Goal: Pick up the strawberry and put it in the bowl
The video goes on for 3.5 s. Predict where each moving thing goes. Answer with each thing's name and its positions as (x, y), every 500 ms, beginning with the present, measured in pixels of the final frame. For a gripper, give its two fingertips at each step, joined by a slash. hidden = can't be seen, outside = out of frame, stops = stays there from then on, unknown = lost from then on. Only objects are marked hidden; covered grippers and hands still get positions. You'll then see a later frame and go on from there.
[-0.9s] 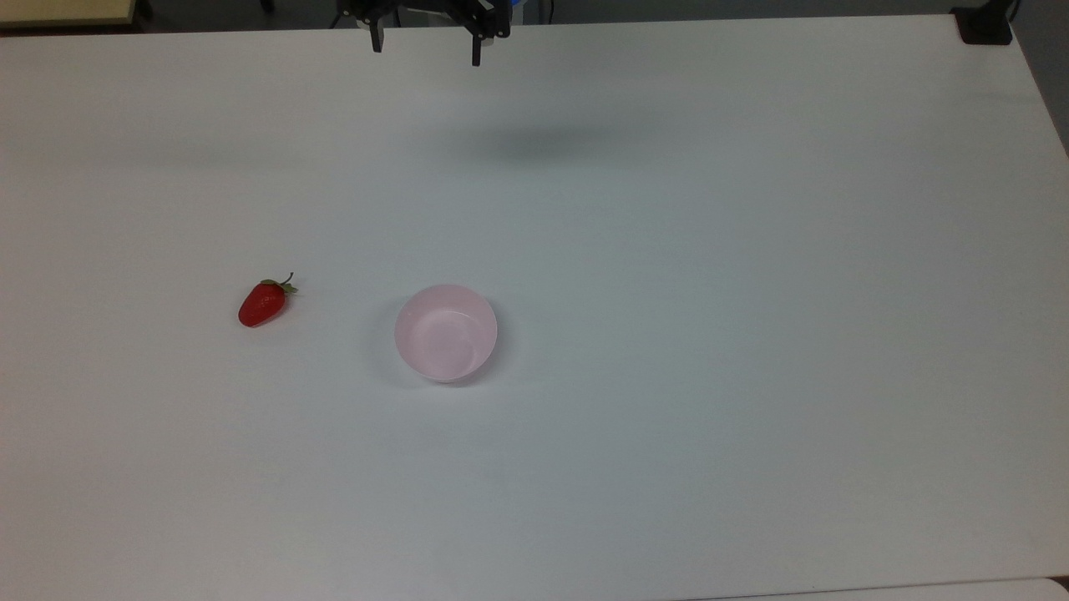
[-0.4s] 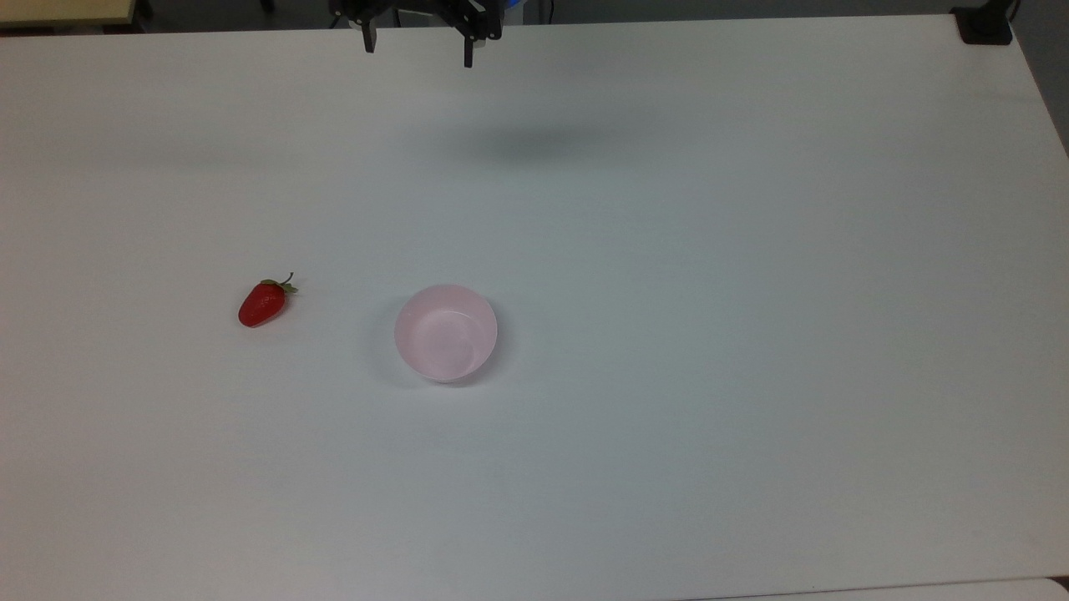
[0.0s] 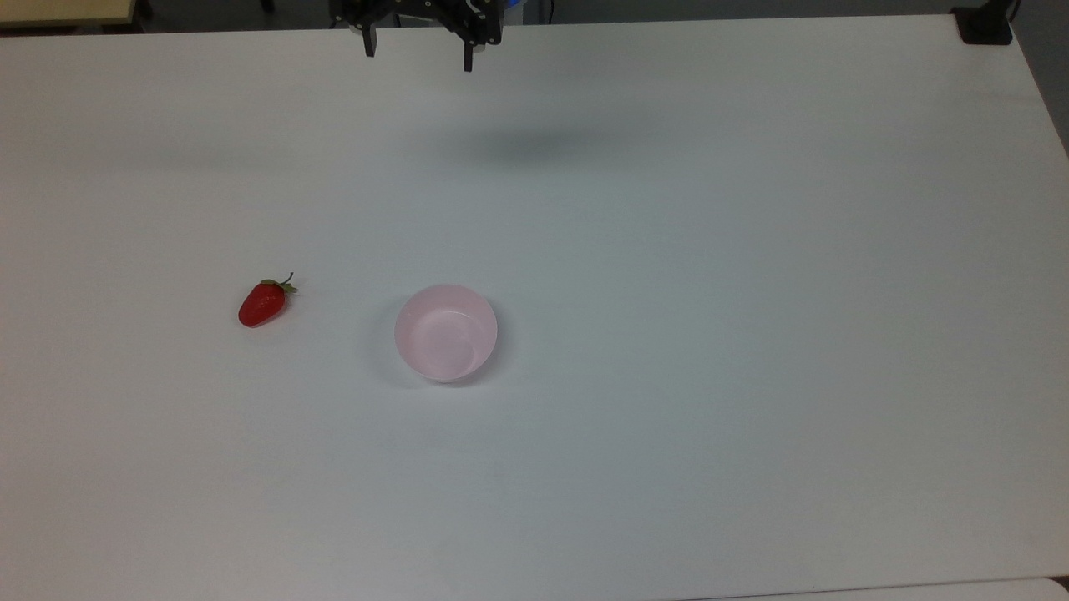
red strawberry: (264, 302) (264, 302) (264, 302) (264, 302) (259, 305) (254, 307) (370, 309) (436, 311)
gripper: (375, 51)/(464, 63) (313, 96)/(398, 116) (266, 225)/(327, 262) (261, 277)/(302, 316) (250, 291)/(279, 322) (245, 299)/(270, 320) (397, 295)/(430, 311) (407, 298)/(466, 325)

